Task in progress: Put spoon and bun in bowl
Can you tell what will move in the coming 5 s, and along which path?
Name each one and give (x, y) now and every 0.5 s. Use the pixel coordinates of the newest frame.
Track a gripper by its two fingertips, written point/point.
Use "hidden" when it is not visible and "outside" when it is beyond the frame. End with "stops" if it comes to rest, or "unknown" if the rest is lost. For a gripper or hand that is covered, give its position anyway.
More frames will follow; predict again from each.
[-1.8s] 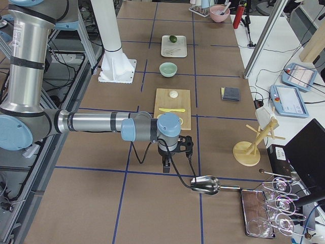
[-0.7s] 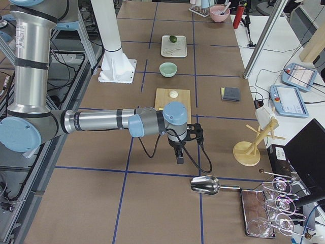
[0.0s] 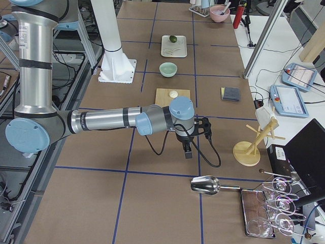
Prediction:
white spoon: (172, 50) (172, 50) (172, 50) (172, 50) (172, 50) (172, 50) (172, 50) (172, 50) (172, 50) (174, 54) (173, 59)
robot's left gripper: outside (191, 17)/(187, 20) (183, 31)/(183, 36) (179, 44)/(181, 47) (177, 47)/(178, 51) (175, 49)/(177, 52) (175, 49)/(176, 53) (175, 51)/(176, 52) (176, 50)/(176, 51) (178, 53)/(178, 54) (176, 61)/(177, 62)
robot's right gripper: (186, 139)/(188, 156) (184, 139)/(187, 156) (183, 141)/(186, 158) (183, 141)/(186, 158) (183, 141)/(186, 158) (183, 141)/(186, 158) (183, 141)/(186, 158) (183, 138)/(185, 155) (183, 138)/(185, 155) (182, 138)/(184, 156) (178, 138)/(180, 155)

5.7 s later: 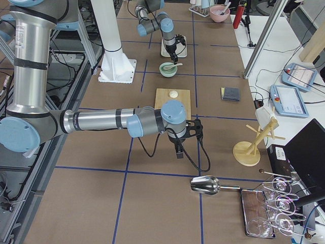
white round bun: (174, 94) hidden hidden hidden hidden (174, 94) (174, 94) (174, 94) (172, 85) (171, 75) (170, 69)
robot's left gripper: (173, 61)/(175, 65) (174, 46)/(174, 53) (193, 22)/(189, 29) outside/(194, 4) outside outside stops
robot's right gripper: (178, 137)/(180, 154) (180, 133)/(183, 150) (181, 123)/(186, 139) (183, 106)/(189, 120) (185, 90)/(190, 103) (177, 86)/(181, 96) (172, 87)/(175, 95) (171, 92)/(173, 98) (173, 90)/(174, 91) (171, 71)/(172, 73) (168, 68)/(169, 70)

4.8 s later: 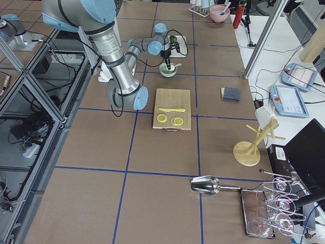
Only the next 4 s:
robot's right gripper: (169, 68)/(169, 70) (168, 64)/(169, 70) (174, 63)/(176, 71) (193, 77)/(198, 85) (200, 109)/(209, 121) (180, 150)/(183, 167) (174, 156)/(175, 173) stops

